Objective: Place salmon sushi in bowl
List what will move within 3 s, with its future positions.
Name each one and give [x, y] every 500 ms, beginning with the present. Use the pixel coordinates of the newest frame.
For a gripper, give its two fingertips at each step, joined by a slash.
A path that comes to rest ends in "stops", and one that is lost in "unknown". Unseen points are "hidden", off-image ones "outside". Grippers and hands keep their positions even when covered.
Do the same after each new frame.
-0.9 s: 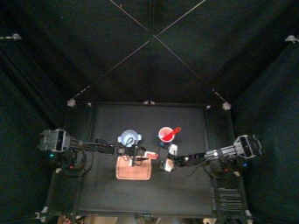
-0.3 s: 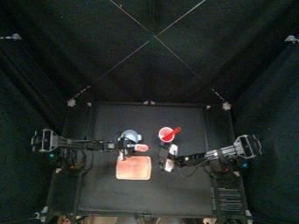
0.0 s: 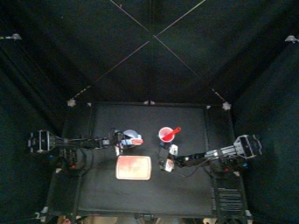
salmon sushi: [136, 141] [134, 138] [133, 137] [133, 137] [132, 137] [131, 138] [130, 139]
robot's left gripper: [134, 138]/[134, 147] [130, 135]/[132, 144] stops

